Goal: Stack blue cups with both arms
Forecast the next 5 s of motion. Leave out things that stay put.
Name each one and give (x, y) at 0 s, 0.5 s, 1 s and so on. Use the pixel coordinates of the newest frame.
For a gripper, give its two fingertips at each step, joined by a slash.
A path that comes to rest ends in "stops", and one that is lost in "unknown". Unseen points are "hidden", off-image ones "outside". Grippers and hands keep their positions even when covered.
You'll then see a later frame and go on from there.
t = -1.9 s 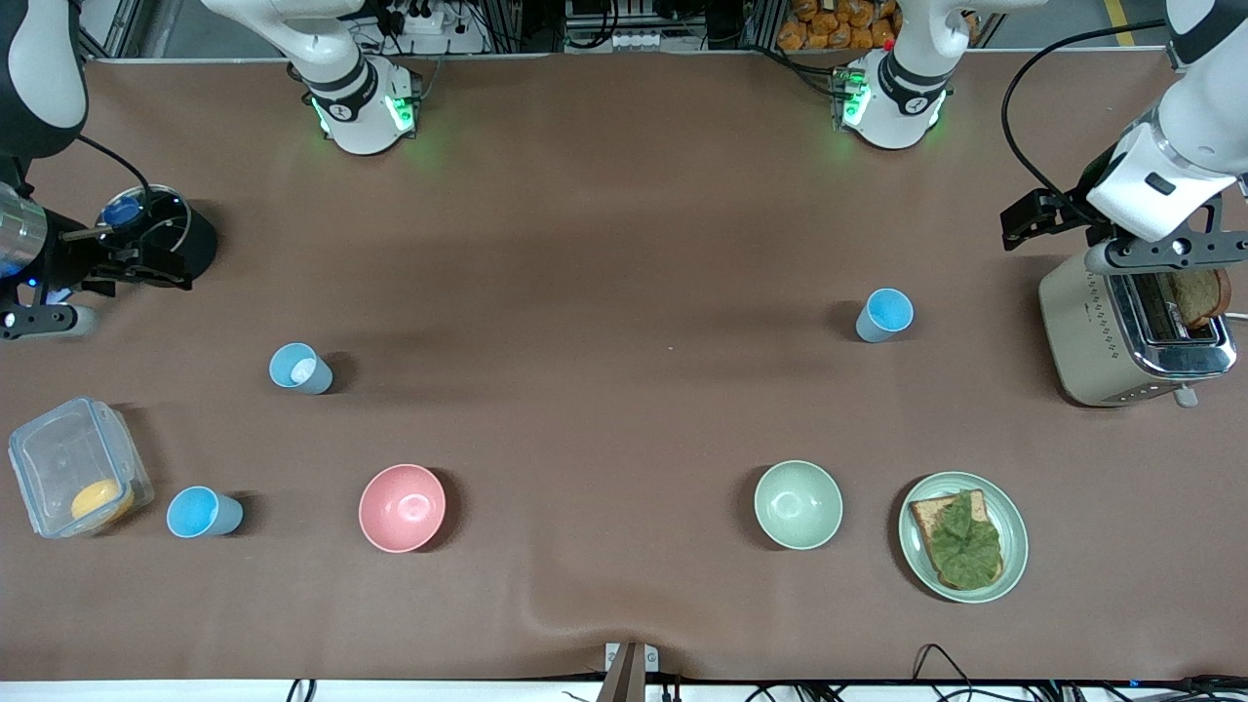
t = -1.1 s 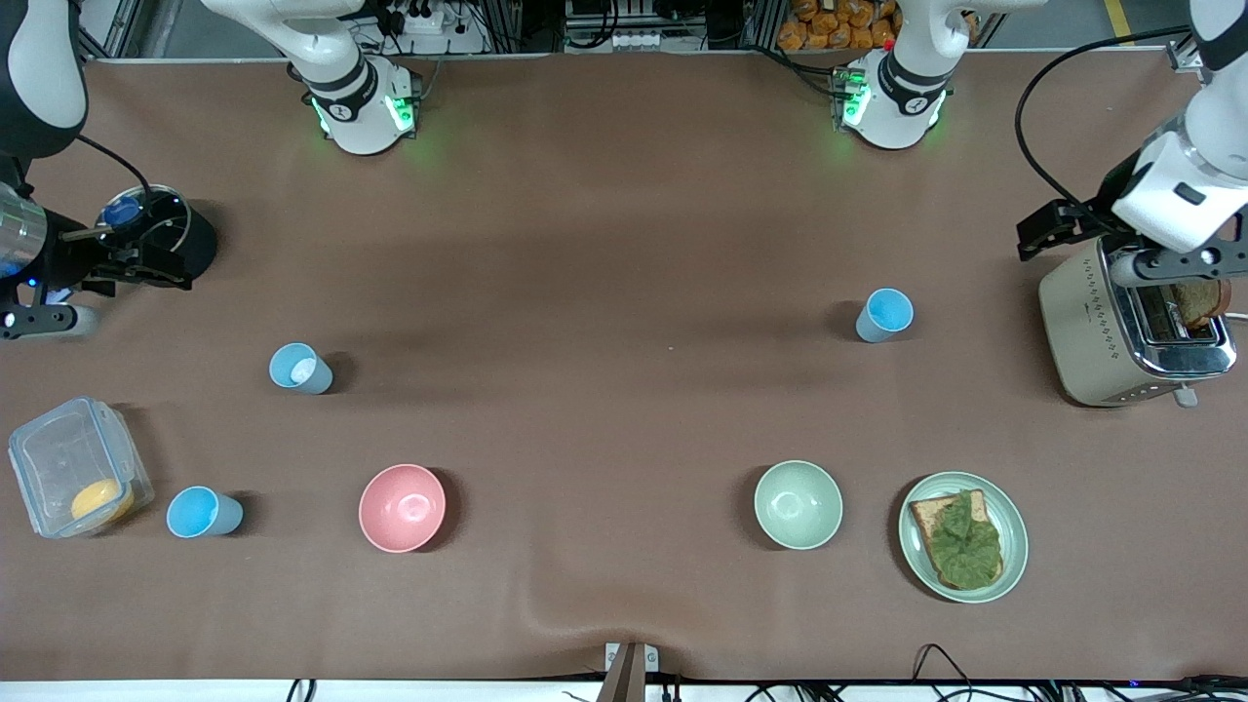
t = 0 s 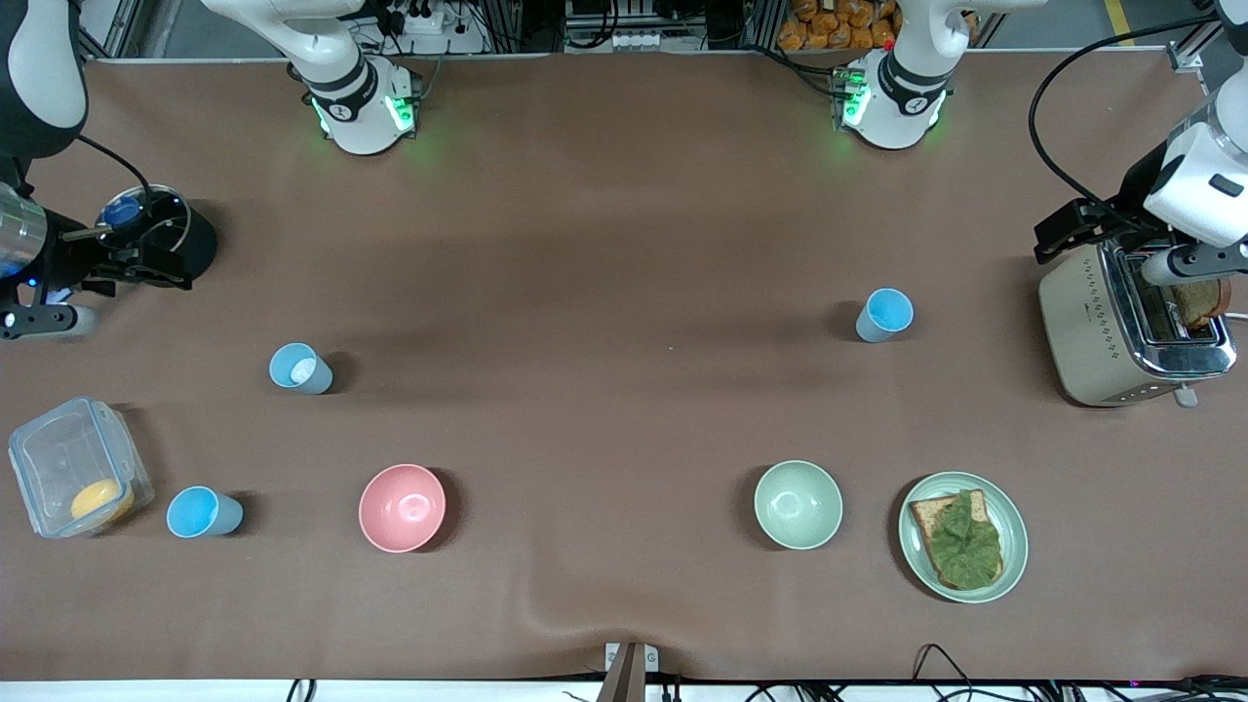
blue cup: (300, 369) (300, 369) (300, 369) (300, 369) (300, 369) (300, 369) (300, 369) (300, 369) (311, 368) (360, 363) (473, 352)
robot's right gripper: (117, 289)/(188, 282) (117, 289)/(188, 282) (117, 289)/(188, 282) (132, 297)/(200, 290) (203, 349)/(262, 343) (206, 360)/(260, 352) (220, 370)/(271, 364) (239, 371)/(285, 365) (269, 368)/(279, 366) (325, 358)/(327, 358) (496, 335)/(497, 335)

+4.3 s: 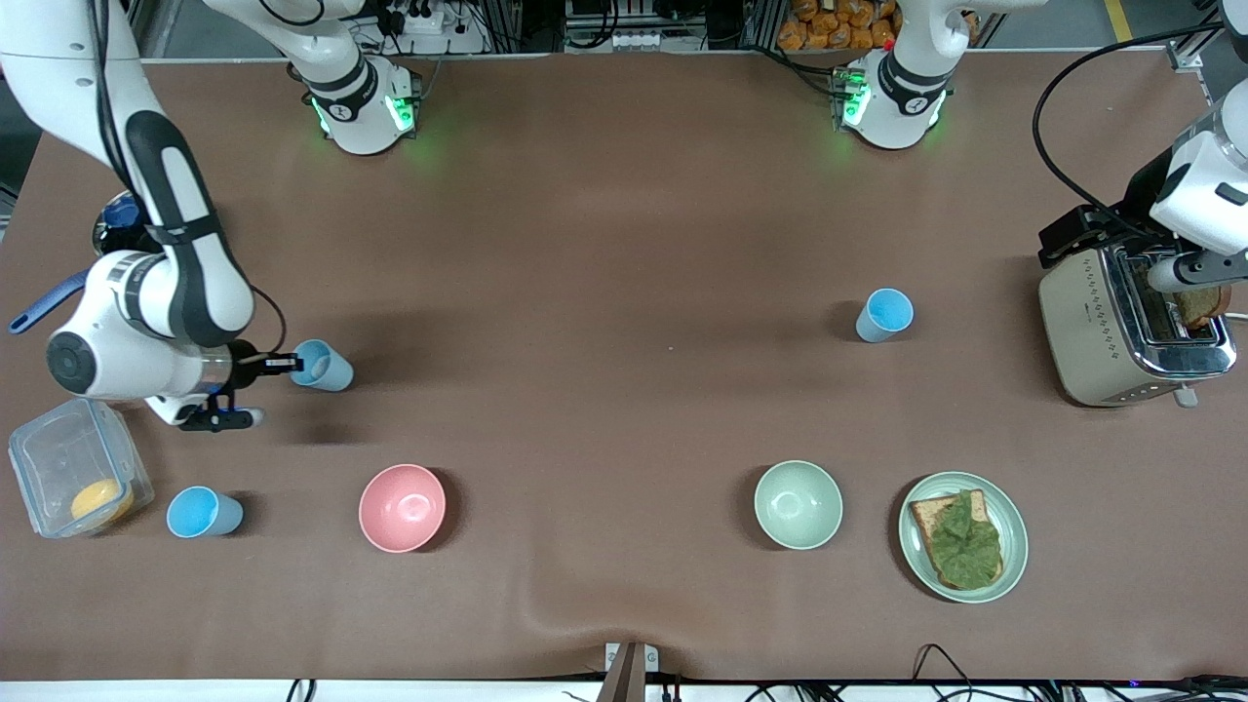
blue cup: (322, 367) (435, 356) (548, 345) (614, 342) stops
robot's left gripper: (1045, 262)/(1123, 251) (1046, 262)/(1123, 251) (1045, 263)/(1123, 251) (1045, 263)/(1122, 251) (1034, 268)/(1110, 256) (975, 256)/(1048, 243) (898, 288)/(964, 279) (848, 315)/(905, 308) (831, 331)/(882, 323) stops
robot's right gripper: (298, 363)/(300, 363) (429, 347)/(431, 348) (578, 325)/(580, 325) (594, 333)/(599, 334) (563, 335)/(601, 349) (480, 345)/(534, 364) (351, 341)/(412, 355) (149, 306)/(219, 314) (102, 281)/(174, 289) stops

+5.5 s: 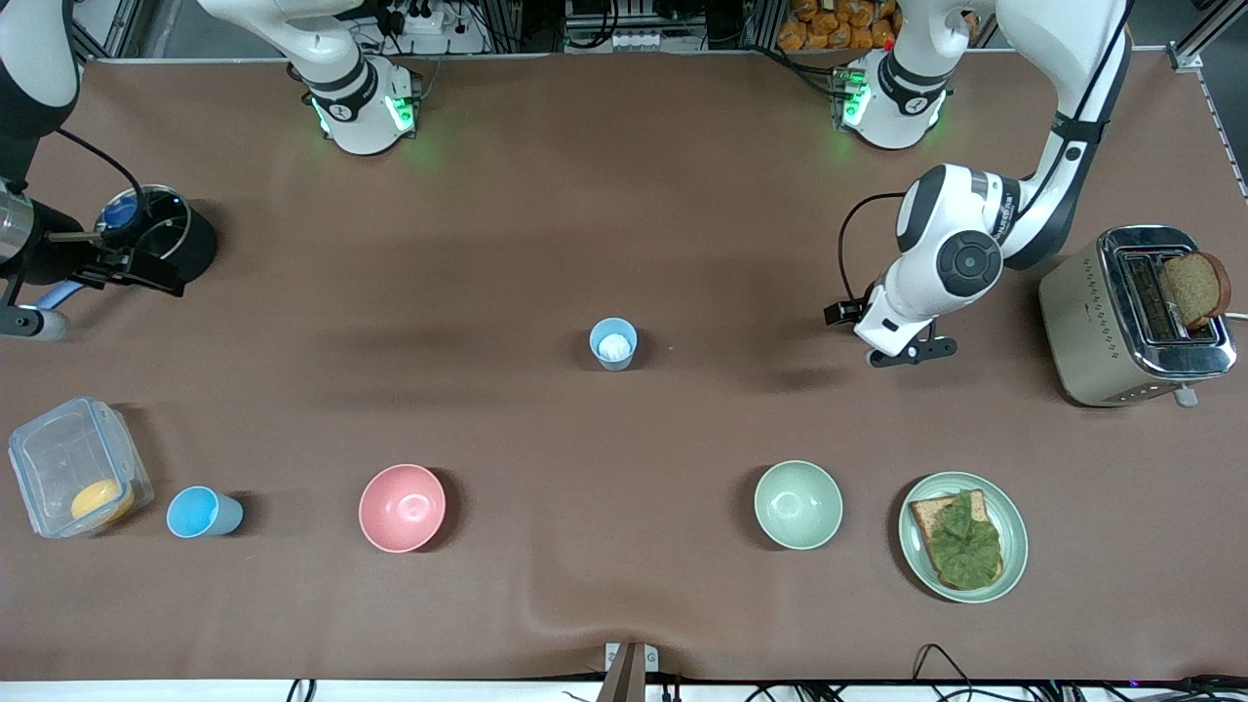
blue cup: hidden hidden hidden hidden hidden hidden hidden (639, 322) (614, 327) (610, 336) (610, 339)
robot's left gripper: (836, 320)/(888, 310) (839, 318)/(889, 308) (849, 320)/(870, 315) (874, 317)/(875, 316) (821, 291)/(822, 291) (765, 289)/(766, 289) (664, 272)/(666, 272) (612, 310)/(613, 310) (593, 314)/(594, 314) (585, 319)/(593, 318) (580, 328)/(611, 325)

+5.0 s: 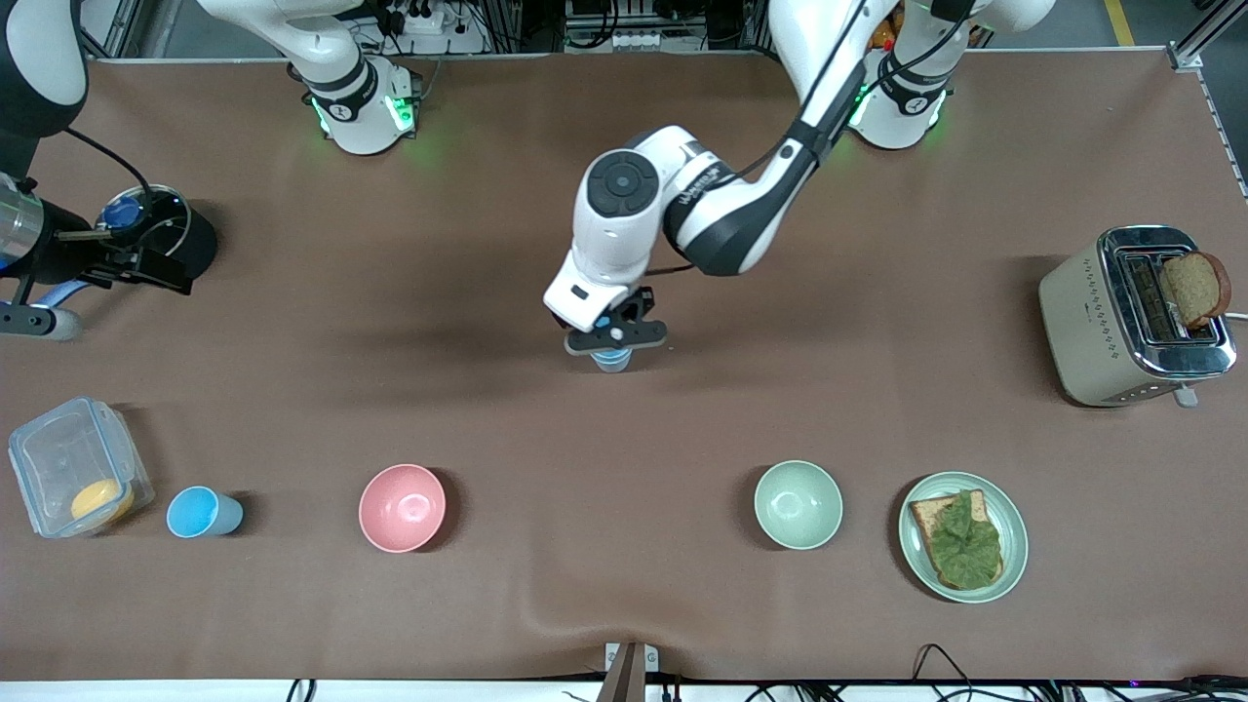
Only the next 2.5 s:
robot's left gripper: (580, 329)/(612, 325) (671, 360)/(732, 346) (885, 311)/(954, 300) (1068, 263)/(1146, 255) (1084, 259)/(1161, 248) unknown

